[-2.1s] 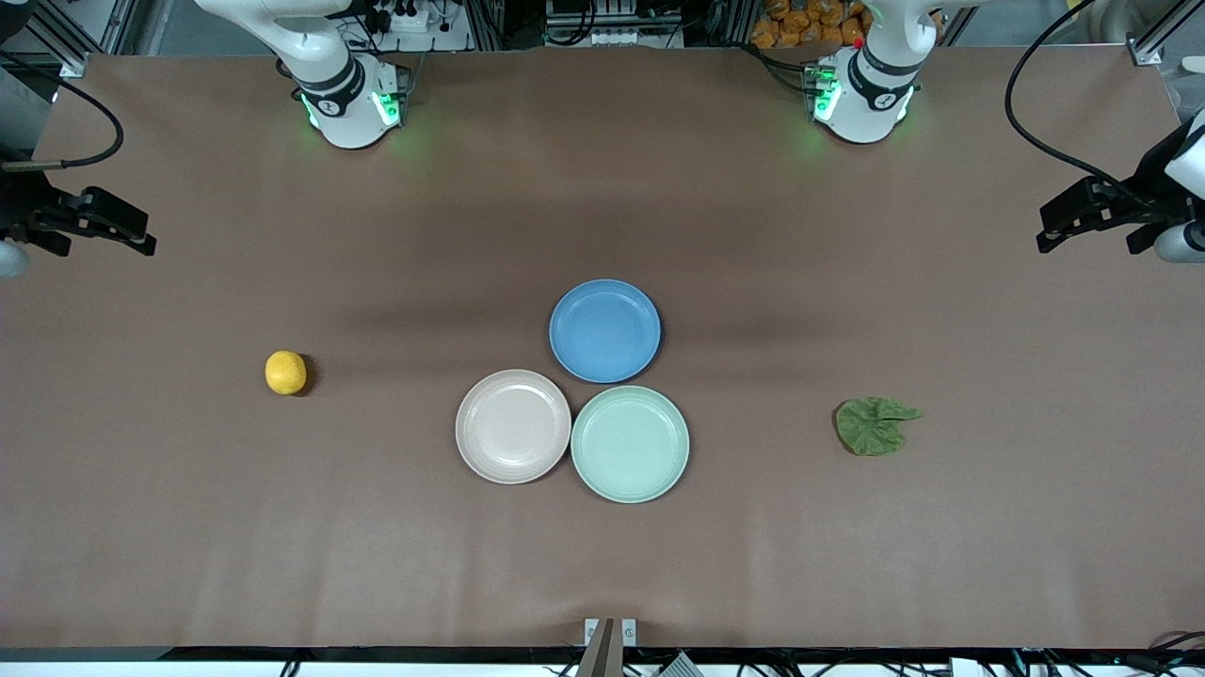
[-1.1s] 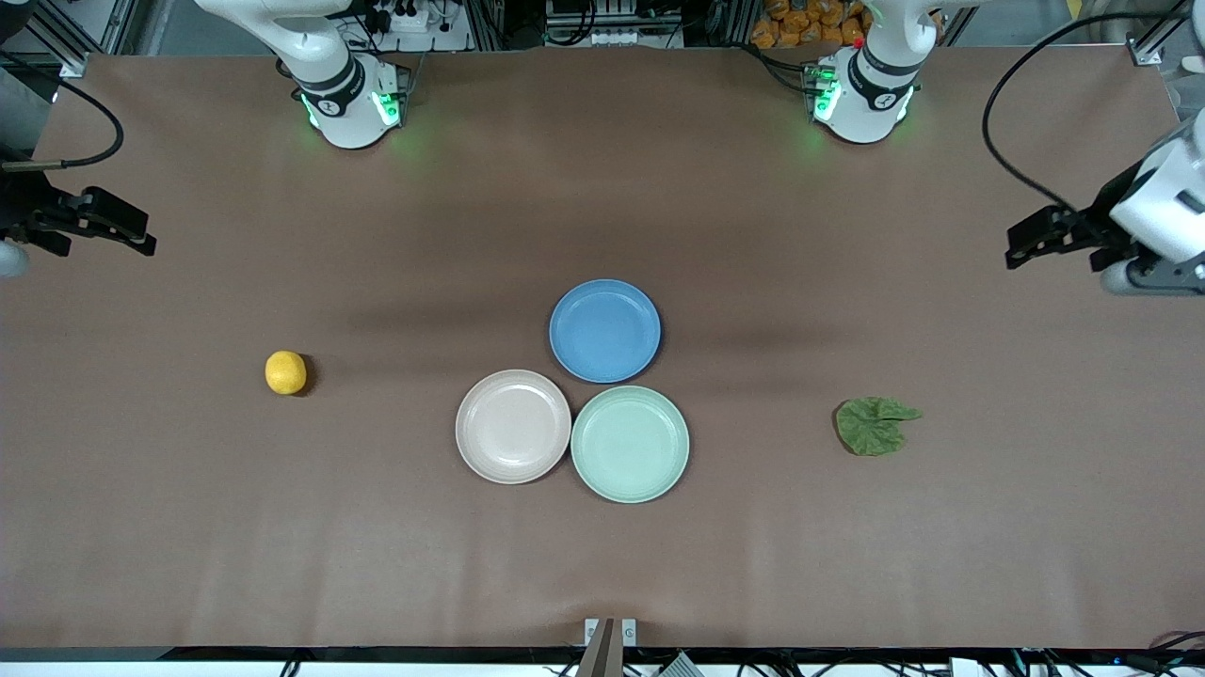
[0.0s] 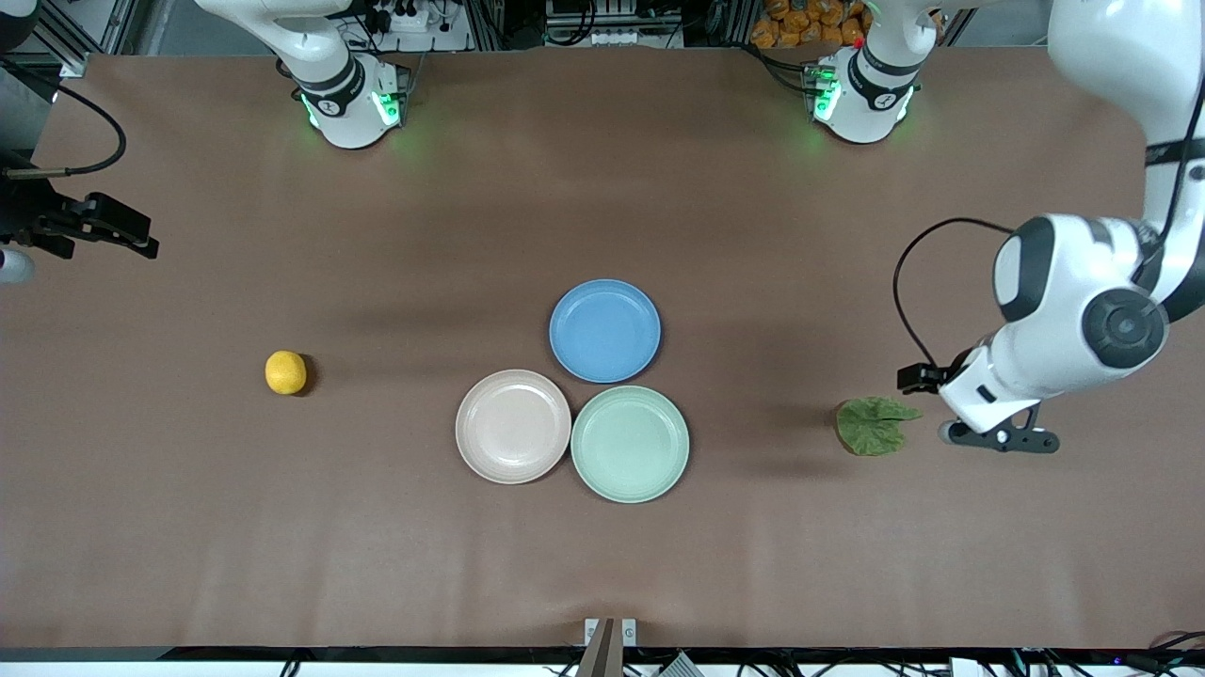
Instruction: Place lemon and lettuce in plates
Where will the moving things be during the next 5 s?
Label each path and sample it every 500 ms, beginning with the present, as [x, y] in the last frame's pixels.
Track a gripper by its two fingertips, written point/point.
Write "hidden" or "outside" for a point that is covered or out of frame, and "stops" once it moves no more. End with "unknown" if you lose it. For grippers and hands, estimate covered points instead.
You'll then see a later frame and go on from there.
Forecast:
green lettuce leaf: [874, 425] [874, 425] [874, 425] [874, 425] [873, 427] [872, 430] [861, 430] [826, 423] [767, 416] [688, 419] [628, 426]
robot's left gripper: [907, 389]/[968, 395] [884, 414]/[939, 413] [876, 420]/[925, 412] [871, 430]/[914, 419] [868, 433]/[898, 425] [879, 431]/[880, 430] [882, 433]/[883, 433] [833, 428]/[835, 428] [776, 418]/[777, 418] [698, 424]/[699, 424] [635, 428]/[636, 428]
robot's right gripper: [77, 252]/[154, 251] [91, 263]/[166, 263] [133, 299]/[202, 296] [178, 331]/[240, 327] [217, 349]/[274, 345] [238, 370]/[291, 365] [253, 381]/[304, 375] [252, 380]/[302, 373] [262, 381]/[310, 374] [267, 384]/[315, 377] [274, 384]/[313, 378]

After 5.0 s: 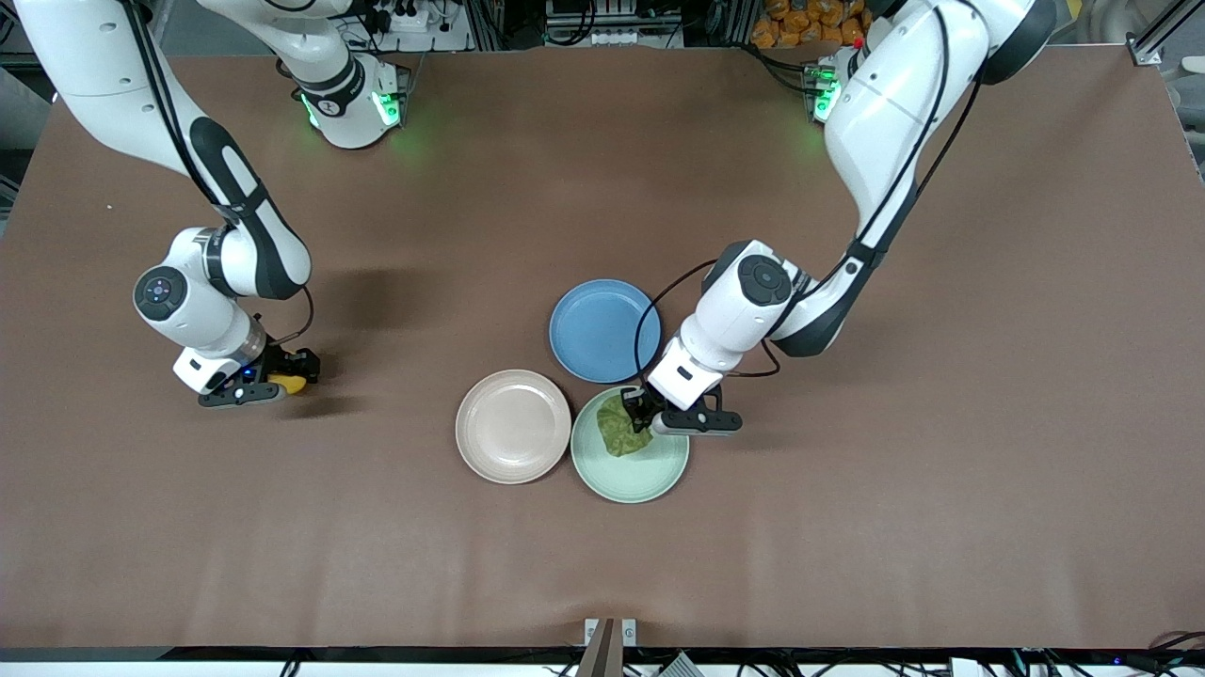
yellow lemon: [286, 374] [286, 377] [284, 385] [287, 393] [338, 401] [399, 413] [446, 418] [487, 414] [510, 415] stops
robot's left gripper: [635, 428]/[636, 428] [631, 441]/[659, 442] [654, 449]/[708, 447] [773, 395]/[838, 394] [913, 333]/[988, 334] [1013, 288]/[1096, 286] [1041, 268]/[1126, 266] [1039, 257]/[1124, 253] [1032, 261]/[1113, 258] [1028, 270]/[1107, 268] [1028, 270]/[1108, 268]
robot's right gripper: [273, 384]/[313, 378] [278, 385]/[310, 380] [273, 391]/[305, 385] [278, 401]/[311, 396] [321, 407]/[355, 404] [396, 418]/[430, 419] [439, 424]/[471, 426] [475, 414]/[507, 417] [500, 417]/[531, 420] stops

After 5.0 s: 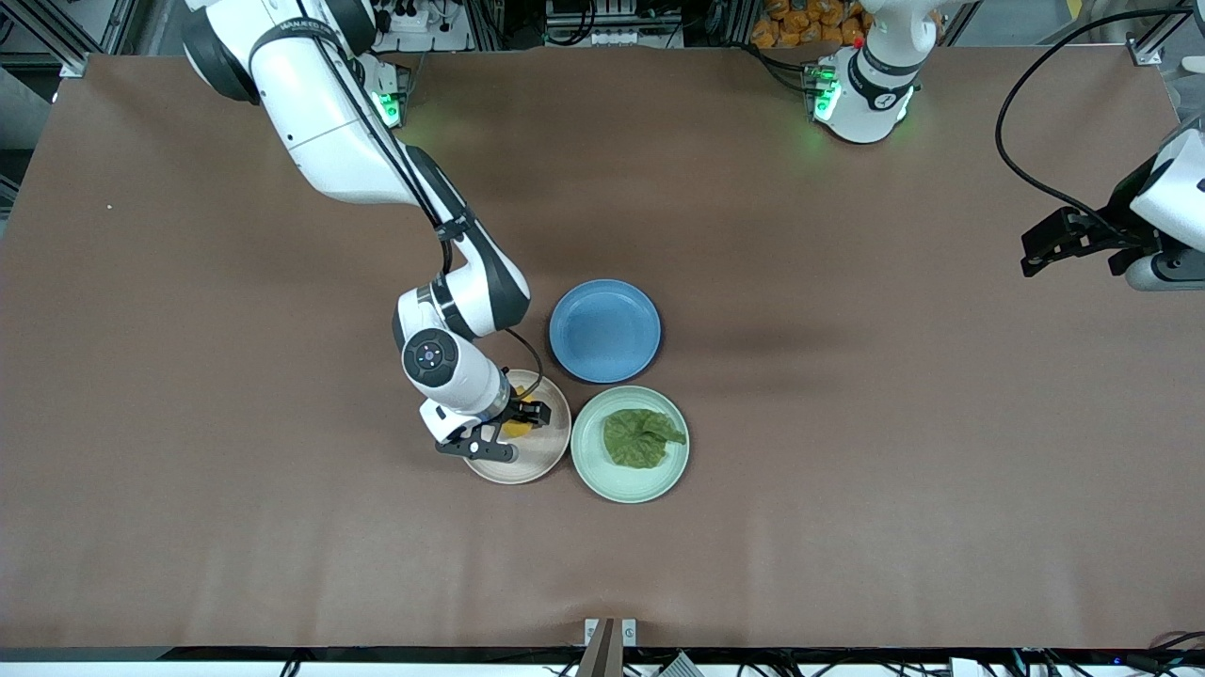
robot's right gripper: [498, 417]/[540, 421] [492, 423]/[540, 429] [476, 420]/[525, 428] [435, 423]/[484, 432] [380, 424]/[433, 427] [296, 427]/[351, 425] [229, 405]/[288, 404] [180, 370]/[243, 368] [120, 319]/[189, 315] [84, 271]/[159, 266] [70, 247]/[148, 241]

